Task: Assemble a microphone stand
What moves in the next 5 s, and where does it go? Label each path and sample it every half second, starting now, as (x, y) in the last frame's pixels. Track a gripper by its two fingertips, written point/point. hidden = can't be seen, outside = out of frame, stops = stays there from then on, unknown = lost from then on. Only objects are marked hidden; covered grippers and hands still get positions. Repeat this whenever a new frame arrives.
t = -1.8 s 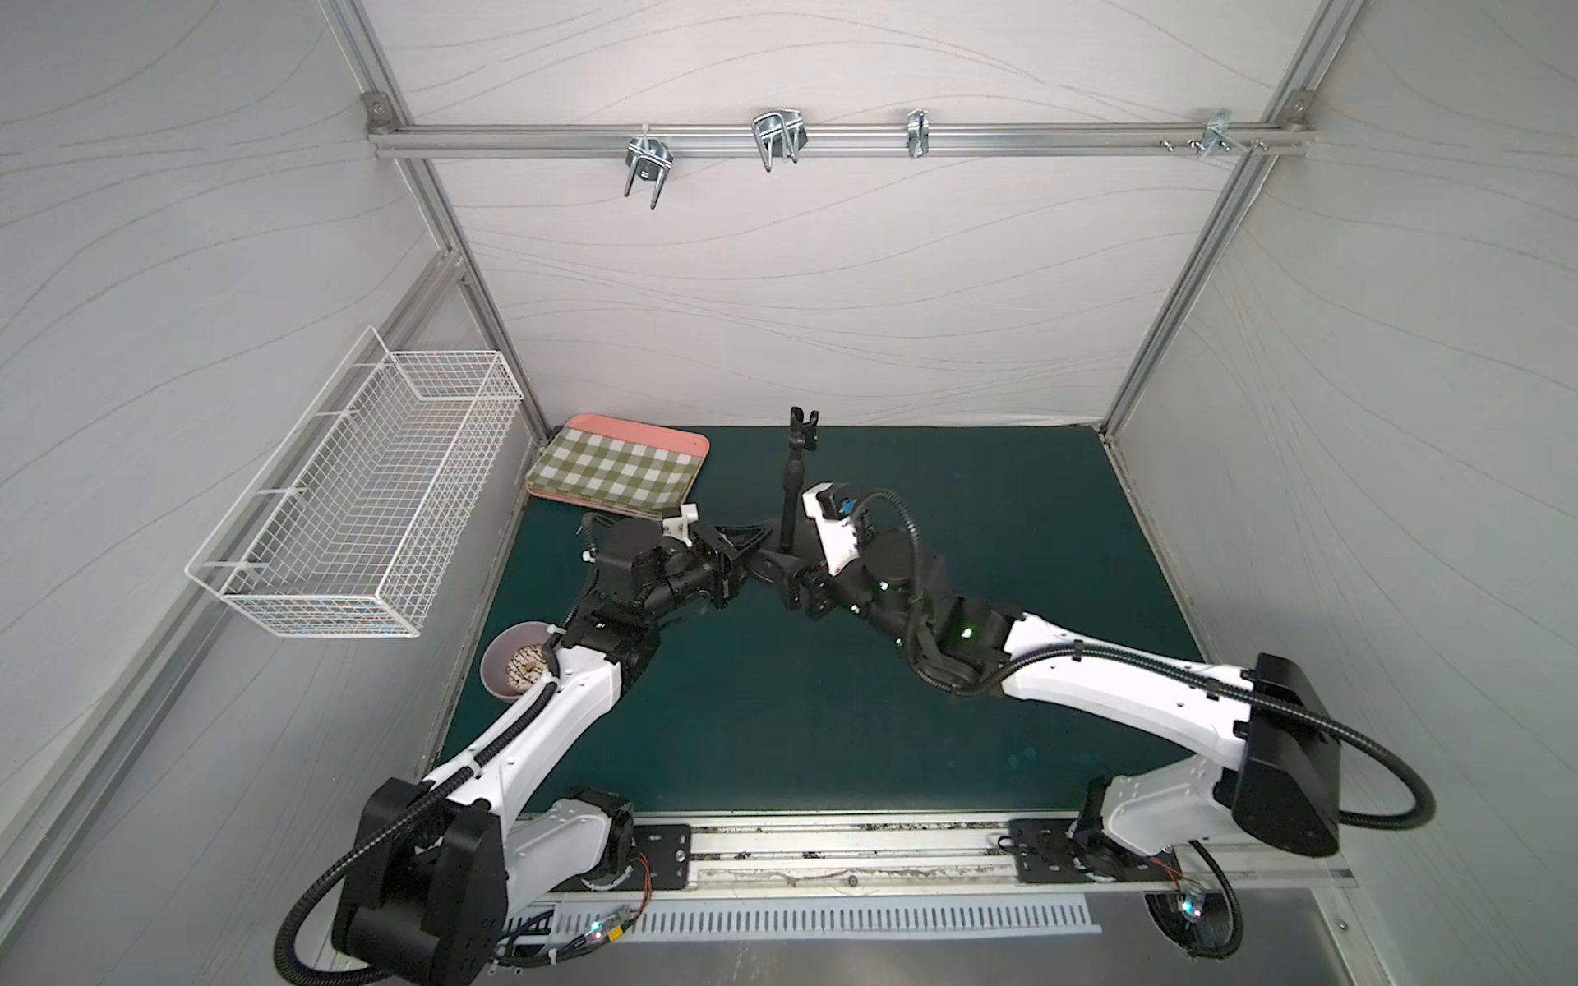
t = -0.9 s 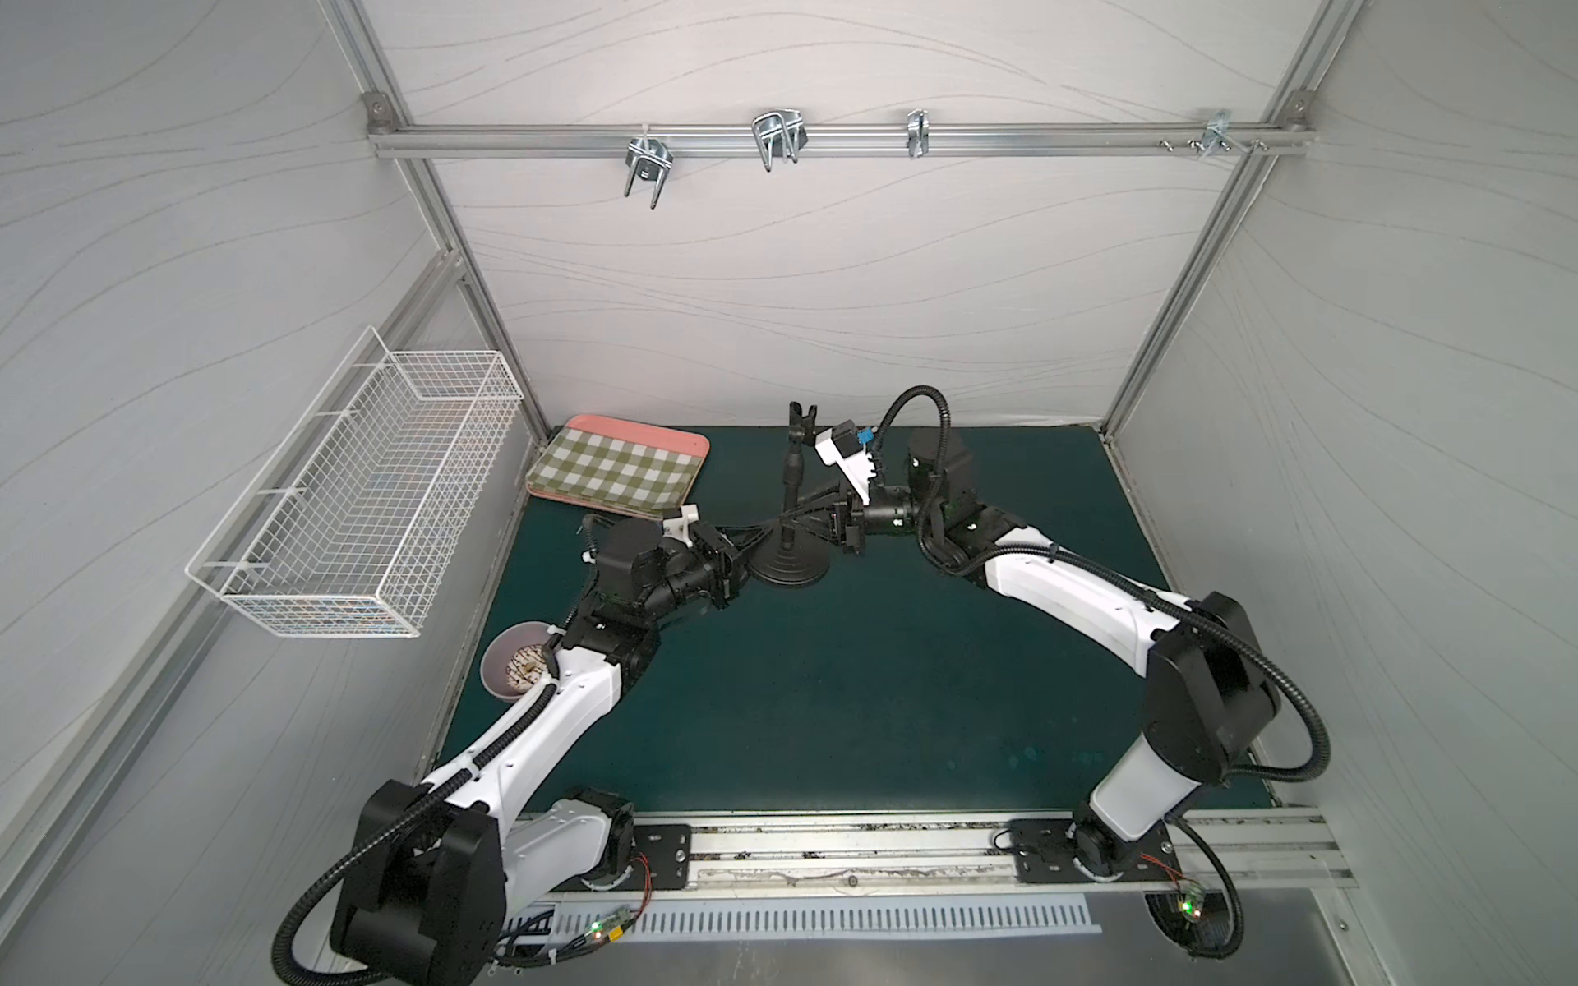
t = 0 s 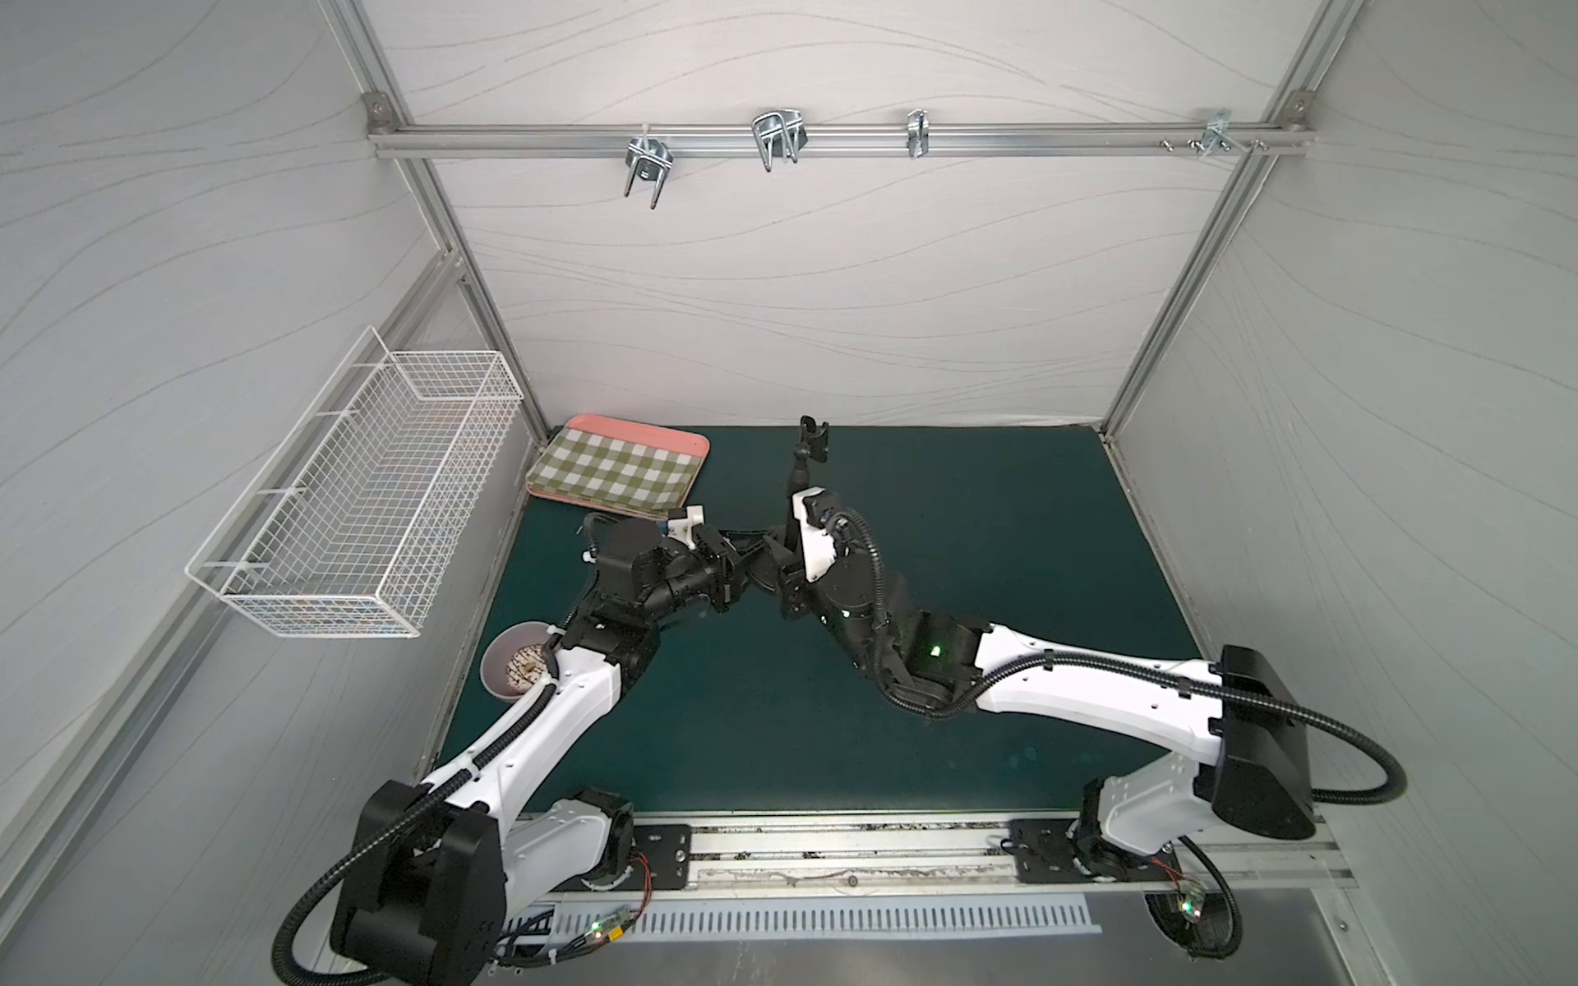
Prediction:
right gripper: (759, 547)/(804, 530) (795, 523)/(813, 496) (819, 502)/(816, 468) (801, 489)/(801, 465) (788, 479)/(791, 462) (779, 486)/(791, 475) (789, 498)/(813, 481) (805, 490)/(819, 461) (784, 483)/(789, 463) (779, 488)/(794, 478) (750, 547)/(794, 525)

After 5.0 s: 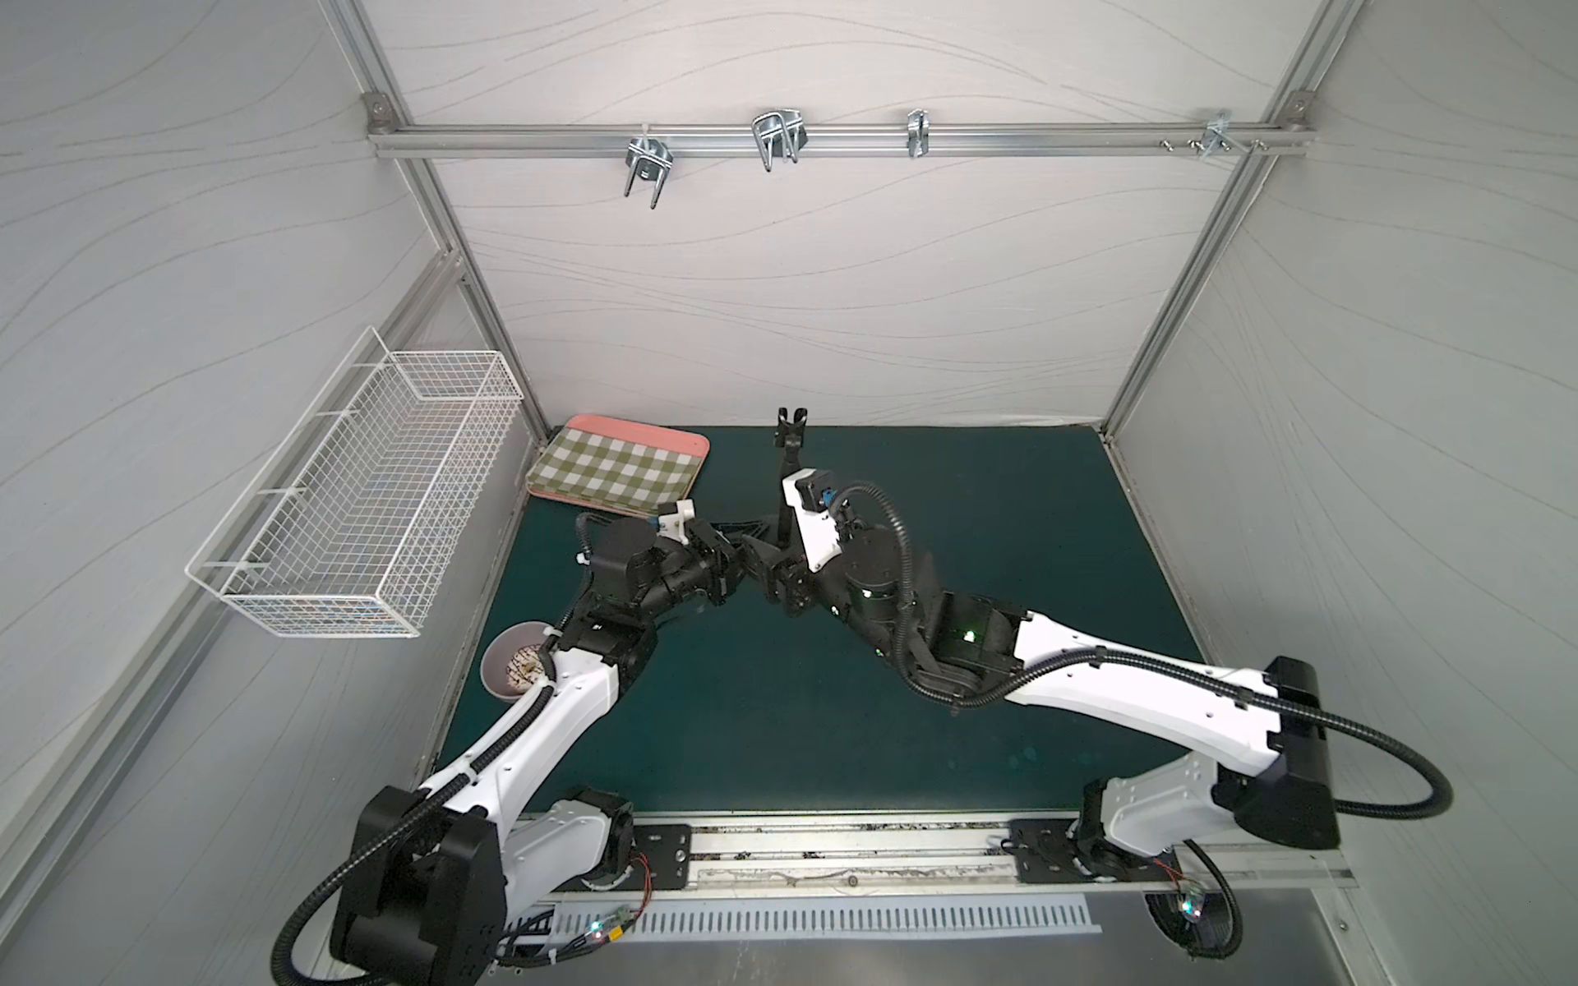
right gripper: (750, 547)/(794, 525) (807, 494)/(817, 460) (789, 485)/(798, 464) (775, 484)/(789, 473) (788, 500)/(813, 485) (804, 507)/(825, 478) (793, 486)/(798, 461) (778, 482)/(789, 469) (764, 498)/(796, 488) (774, 502)/(804, 483) (793, 494)/(802, 462)

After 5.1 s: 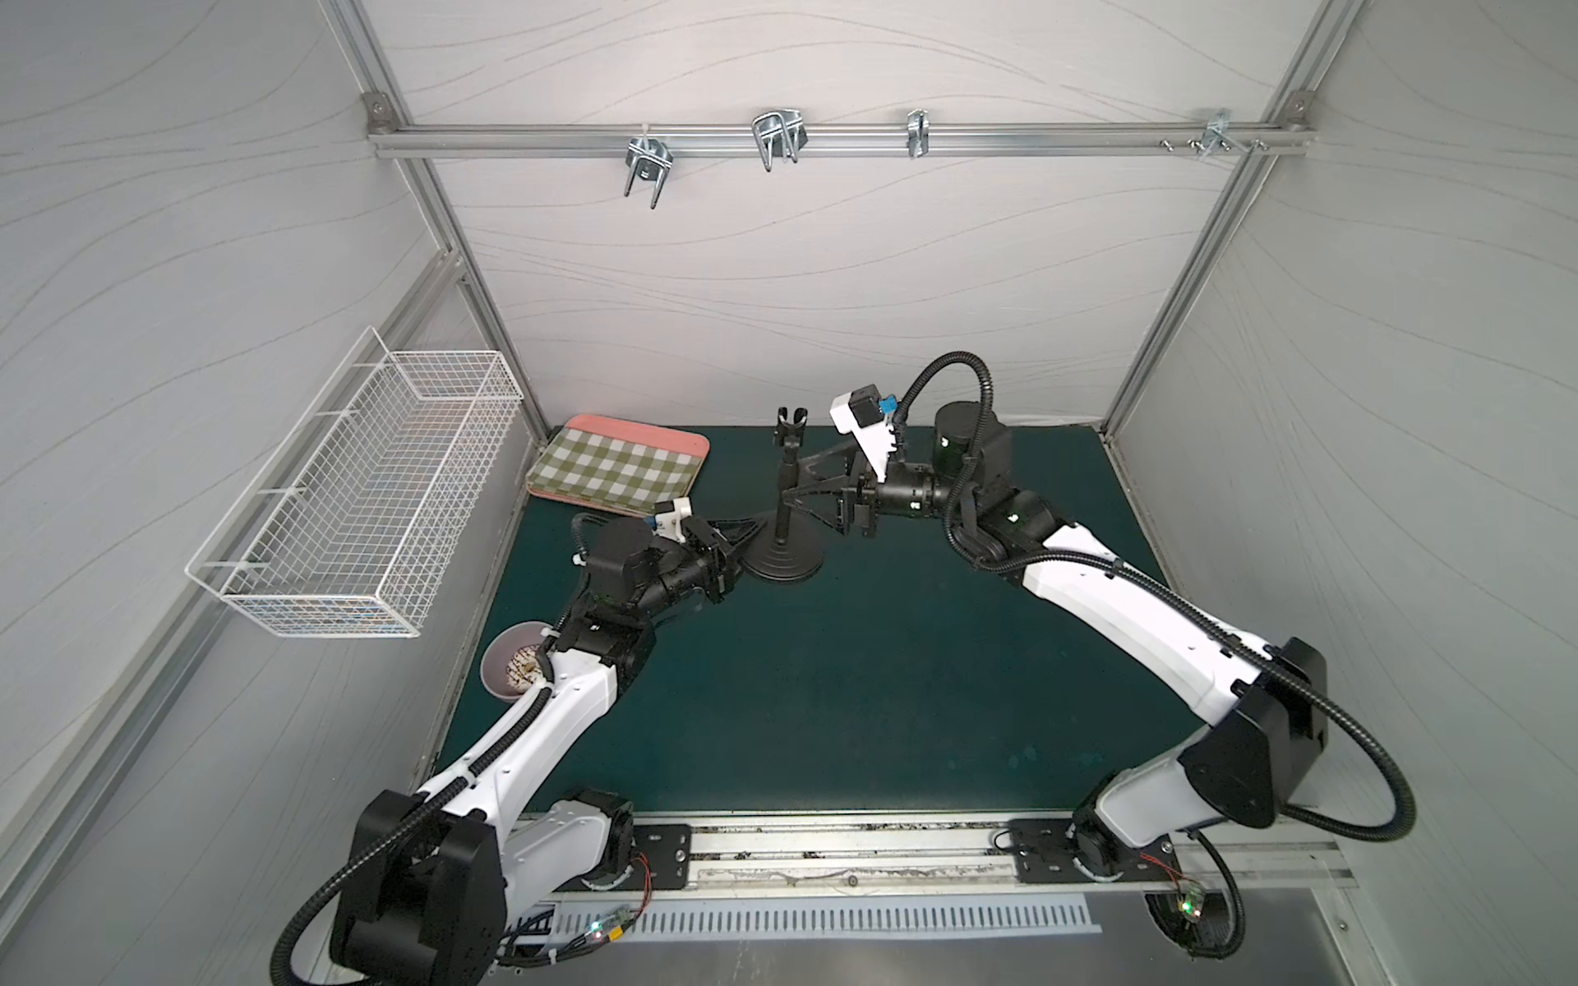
right gripper: (784, 495)/(792, 463) (777, 481)/(784, 468) (777, 486)/(794, 476) (804, 484)/(828, 463) (810, 483)/(828, 455) (784, 480)/(789, 460) (775, 478)/(786, 467) (774, 488)/(794, 478) (748, 536)/(789, 518) (804, 505)/(814, 473) (789, 488)/(794, 456)

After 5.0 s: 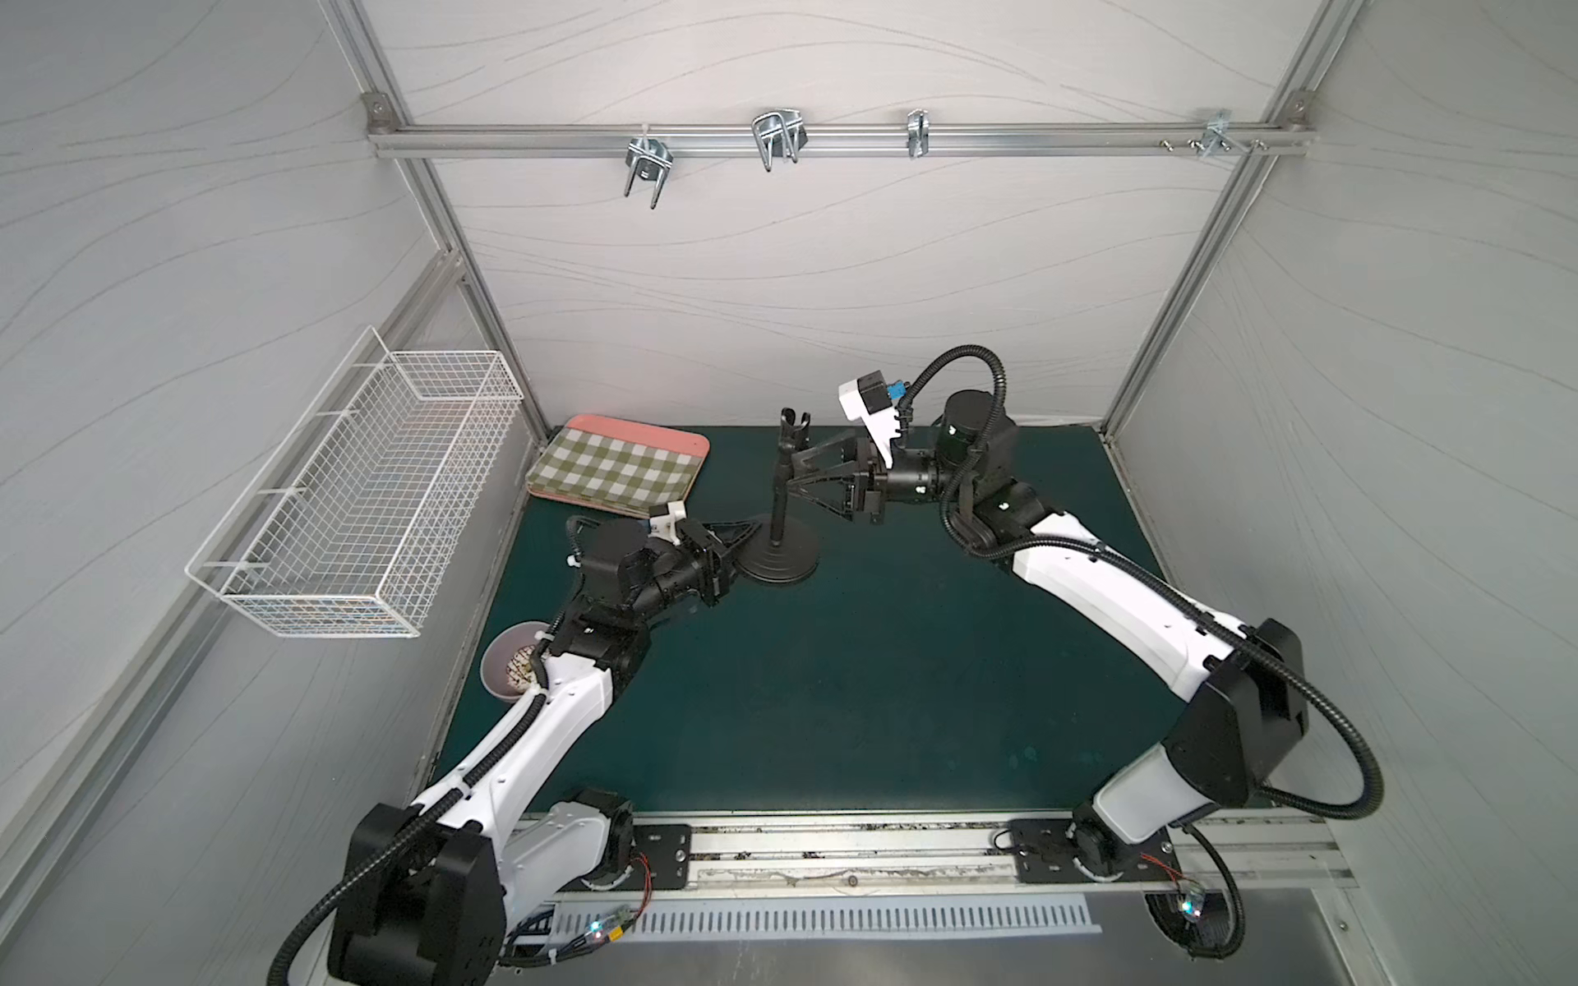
round black stand base: (777, 552) (774, 547) (774, 550) (772, 548) (772, 547) (772, 547) (773, 547) (801, 559) (846, 581) (867, 603) (863, 597)
black pole with microphone clip: (784, 473) (779, 471) (772, 471) (778, 469) (777, 468) (779, 470) (779, 469) (808, 486) (856, 518) (872, 546) (868, 550)
left gripper: (757, 528)/(750, 552) (754, 525)/(747, 547) (752, 528)/(745, 550) (752, 524)/(745, 546) (752, 523)/(745, 545) (752, 523)/(745, 545) (752, 524)/(745, 546) (744, 530)/(740, 554) (732, 537)/(734, 564) stops
right gripper: (789, 488)/(794, 456) (772, 476)/(777, 461) (762, 478)/(774, 463) (733, 529)/(770, 510) (785, 528)/(815, 501) (776, 524)/(793, 497) (766, 517)/(776, 500) (795, 526)/(804, 515) (841, 552)/(853, 542) (857, 578)/(872, 570) (844, 586)/(875, 572)

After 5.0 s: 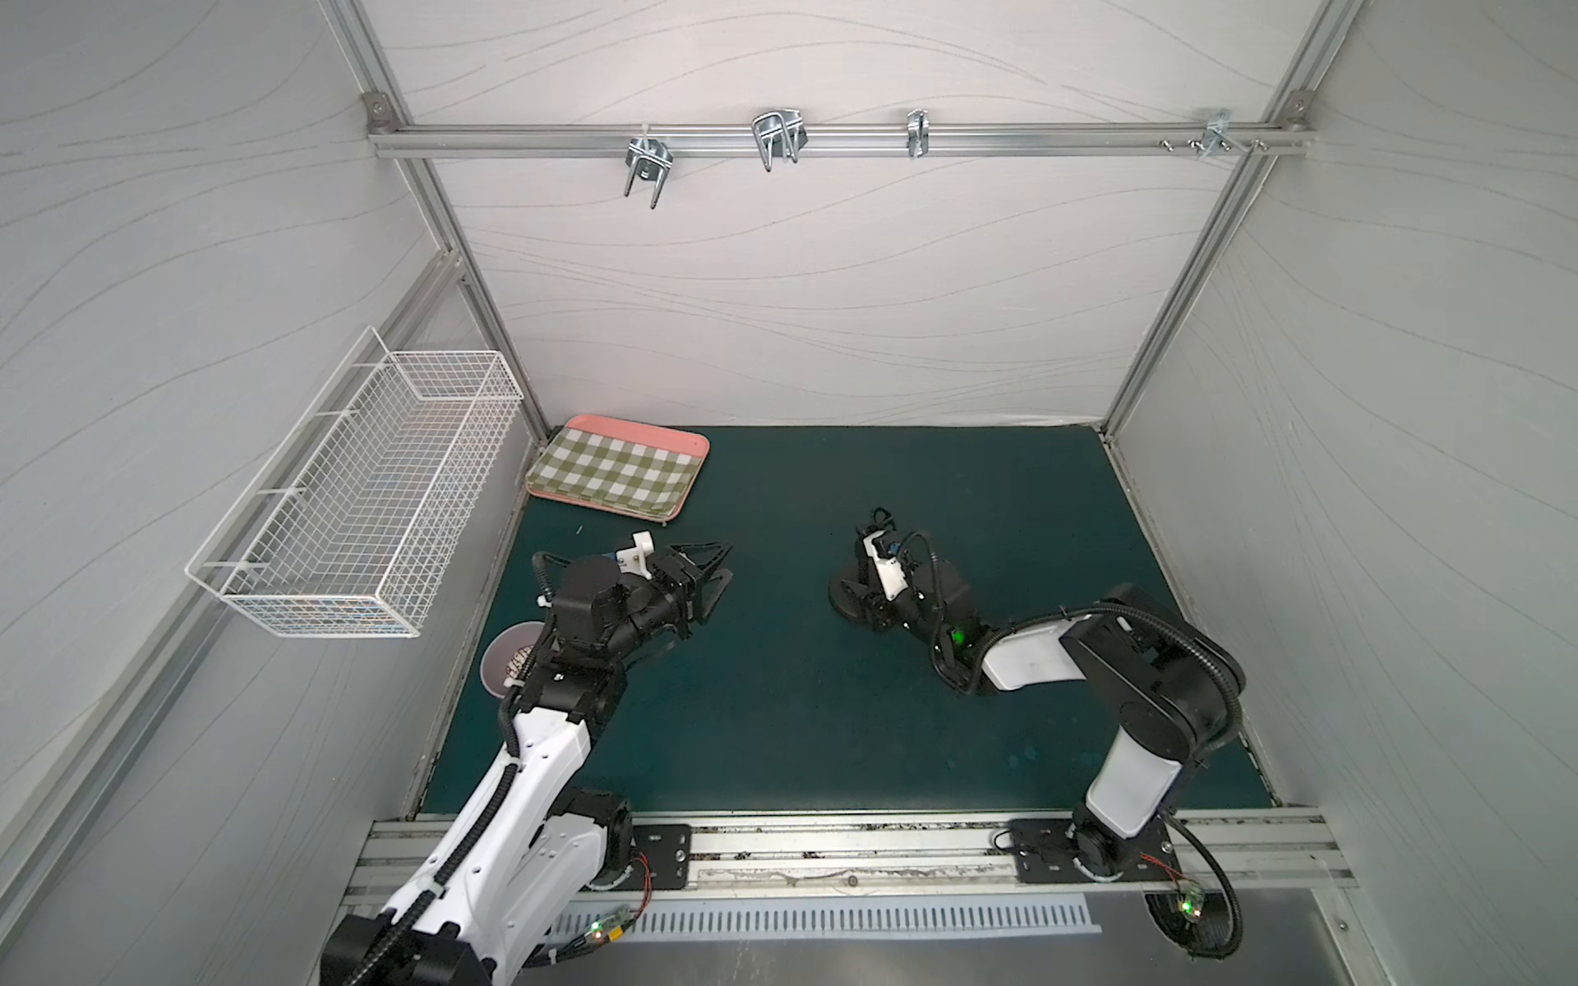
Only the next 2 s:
left gripper: (730, 550)/(732, 574) (720, 553)/(720, 576) (681, 564)/(672, 573) (663, 567)/(650, 568) (669, 561)/(658, 560)
right gripper: (843, 587)/(875, 572) (875, 592)/(898, 576) (964, 585)/(973, 564) (1007, 583)/(1010, 558) (999, 586)/(1001, 559)

